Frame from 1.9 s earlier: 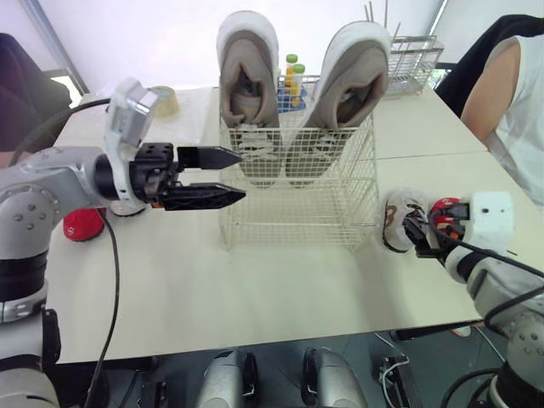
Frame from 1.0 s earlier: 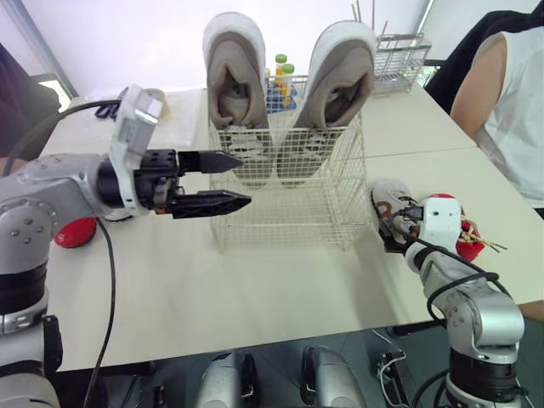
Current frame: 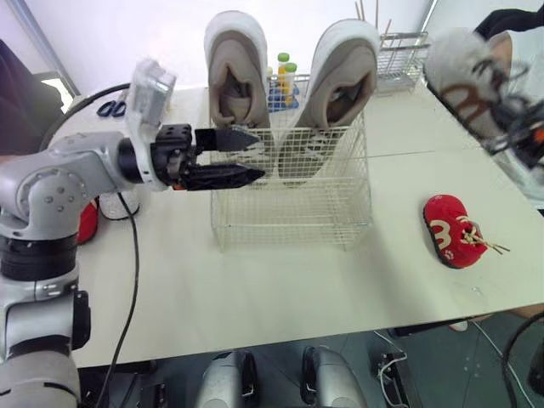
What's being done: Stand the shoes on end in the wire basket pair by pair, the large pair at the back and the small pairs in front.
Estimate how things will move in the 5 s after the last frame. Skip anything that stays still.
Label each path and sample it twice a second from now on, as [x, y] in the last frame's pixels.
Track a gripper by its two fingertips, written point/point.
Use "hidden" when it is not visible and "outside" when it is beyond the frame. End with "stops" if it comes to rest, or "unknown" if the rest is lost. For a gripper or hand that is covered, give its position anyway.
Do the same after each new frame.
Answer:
small white shoe: [475, 94] [371, 92] [284, 94] [276, 102] [280, 64] [295, 56] [303, 56] [317, 79] [333, 108] [345, 133] [341, 140]
left gripper: [261, 139]/[265, 173] [234, 107]/[239, 124] [215, 88]/[221, 90] [224, 107]/[232, 105] [231, 84]/[237, 77] [251, 78]/[257, 71] [257, 81]/[265, 74] [250, 97]/[258, 96] [240, 118]/[250, 123] [230, 133]/[241, 142] [213, 122]/[228, 128]
right gripper: [490, 110]/[506, 99] [399, 105]/[411, 88] [323, 104]/[331, 83] [346, 102]/[354, 67] [390, 80]/[402, 60] [352, 21]/[365, 24] [327, 1]/[343, 2] [333, 41]/[344, 29] [347, 92]/[349, 64] [357, 134]/[353, 91] [357, 137]/[350, 85]

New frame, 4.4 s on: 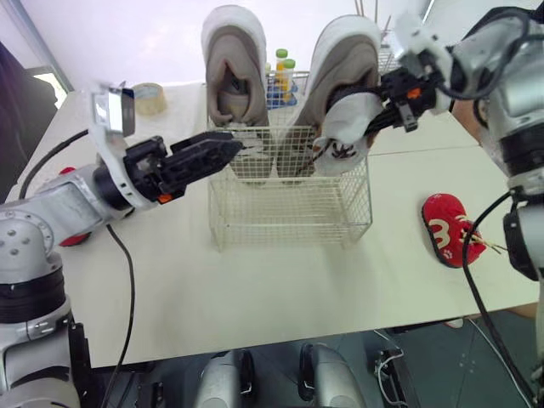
small white shoe: [346, 132] [342, 139] [337, 146] [333, 153] stops
left gripper: [233, 135]/[243, 145] [216, 124]/[231, 131] [200, 114]/[219, 117] [184, 103]/[207, 104] [90, 134]/[105, 148] [67, 157]/[86, 165] [73, 166]/[93, 168] [85, 166]/[103, 165] [91, 168]/[107, 172] stops
right gripper: [357, 133]/[354, 93] [357, 136]/[351, 86] [356, 139]/[348, 80] [356, 141]/[345, 73] [310, 167]/[313, 108] [302, 172]/[308, 115] [303, 171]/[310, 115] [303, 168]/[312, 113] stops

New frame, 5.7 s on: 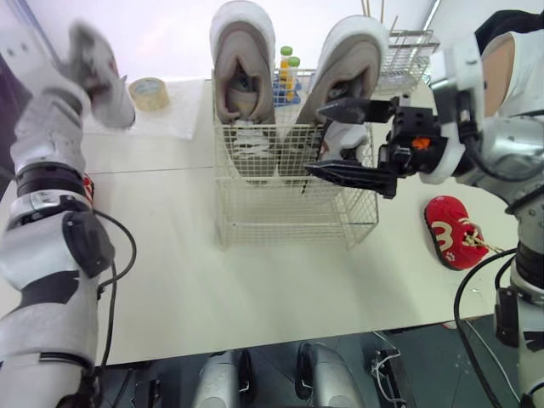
small white shoe: [339, 156] [339, 156] [339, 156] [345, 156] [352, 155] [355, 154] [359, 156] [363, 159] [362, 158] [358, 156] [354, 154]
small white shoe: [102, 76] [104, 15] [195, 58] [240, 91] [257, 116] [264, 132] [266, 142] [268, 150] [266, 155] [260, 160] [256, 162]
small red shoe: [456, 233] [456, 233] [456, 233] [460, 235] [465, 237] [469, 240] [473, 244] [477, 247] [477, 246] [473, 242] [470, 239]
small red shoe: [75, 202] [76, 201] [75, 201] [81, 198] [88, 196] [96, 196] [105, 197] [112, 198] [108, 198] [97, 201] [90, 202]
left gripper: [73, 56]/[88, 59] [64, 0]/[78, 0] [155, 36]/[175, 32] [206, 71]/[226, 67] [231, 102]/[247, 104] [242, 121]/[255, 126] [243, 133]/[255, 137] [246, 141]/[257, 144] [242, 148]/[259, 153] [228, 156]/[260, 171] [230, 153]/[260, 176]
right gripper: [304, 167]/[317, 111] [337, 161]/[348, 111] [334, 157]/[346, 108] [331, 158]/[343, 108] [330, 156]/[342, 107] [330, 156]/[343, 105] [329, 156]/[343, 105] [327, 155]/[342, 105] [325, 156]/[340, 106] [325, 155]/[340, 105] [356, 164]/[378, 123]

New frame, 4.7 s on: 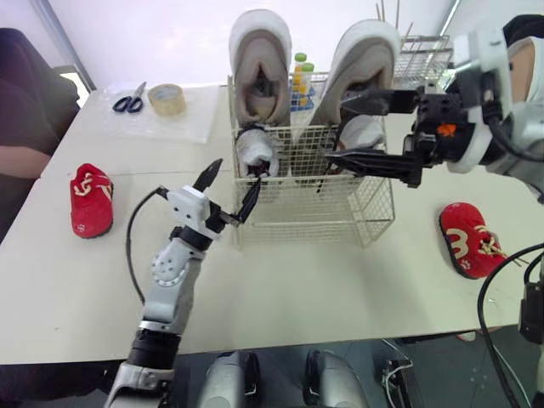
small white shoe: [356, 155] [353, 153] [349, 151] [347, 150] stops
small white shoe: [258, 162] [255, 161] [252, 160] stops
small red shoe: [471, 241] [469, 239] [466, 237] [465, 235] [465, 235] [463, 233] [464, 164] [437, 40] [311, 84] [297, 99] [303, 100]
left gripper: [222, 159]/[260, 178] [236, 149]/[261, 175] [250, 139]/[261, 171] [261, 138]/[265, 173] [264, 146]/[271, 183] [263, 149]/[270, 186] [257, 120]/[263, 146] [246, 62]/[252, 64] [242, 64]/[249, 61] [251, 76]/[259, 73] [257, 84]/[264, 82]
right gripper: [325, 155]/[339, 105] [377, 171]/[404, 135] [430, 187]/[469, 165] [461, 213]/[504, 202] [456, 243]/[493, 234] [454, 249]/[486, 242] [470, 186]/[493, 177] [457, 73]/[485, 54] [349, 116]/[369, 90] [336, 129]/[354, 97] [341, 126]/[354, 87]

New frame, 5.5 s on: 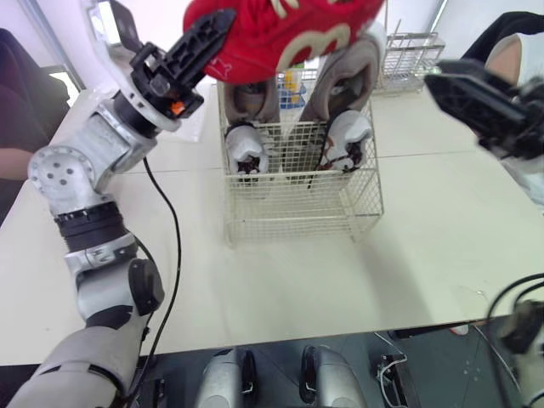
small red shoe: [282, 27] [299, 23] [306, 36] [312, 38] [370, 89] [373, 164] [355, 189] [348, 191] stops
left gripper: [230, 22]/[235, 11] [251, 15]/[256, 5] [254, 29]/[260, 20] [255, 47]/[262, 41] [209, 82]/[217, 84] [206, 87]/[217, 94] [215, 89]/[227, 97] [209, 105]/[223, 115] [122, 98]/[135, 106] [61, 116]/[76, 121] [50, 163]/[69, 169]
right gripper: [424, 78]/[437, 64] [361, 0]/[378, 0] [349, 4]/[368, 0] [352, 2]/[370, 0] [403, 66]/[407, 44] [391, 158]/[384, 126] [368, 187]/[355, 159] [386, 188]/[374, 144] [367, 161]/[353, 99] [341, 148]/[328, 80] [336, 149]/[326, 82]

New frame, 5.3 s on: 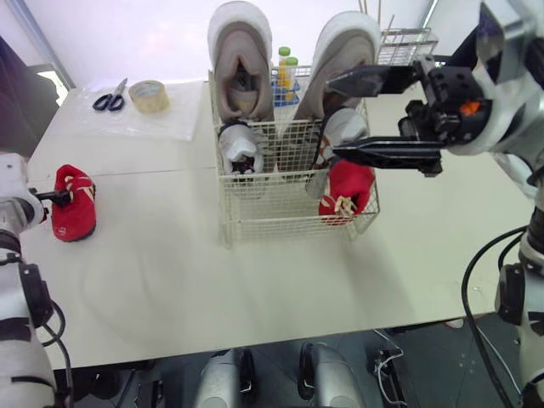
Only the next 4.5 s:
small red shoe: [74, 204] [81, 155] [92, 80] [126, 17] [206, 37] [250, 47] [255, 43] [227, 34] [216, 61] [249, 99]
left gripper: [43, 191]/[65, 197] [52, 137]/[67, 142] [55, 53]/[70, 56] [88, 0]/[102, 0] [177, 0]/[192, 7] [224, 0]/[239, 10] [226, 0]/[240, 7] [190, 5]/[207, 4] [171, 36]/[193, 35] [210, 87]/[231, 92]
right gripper: [332, 150]/[325, 83] [333, 128]/[329, 65] [331, 98]/[328, 40] [323, 19]/[340, 0] [278, 13]/[301, 1] [248, 21]/[275, 11] [257, 43]/[287, 32] [345, 84]/[370, 59] [371, 99]/[382, 68] [385, 154]/[393, 115]

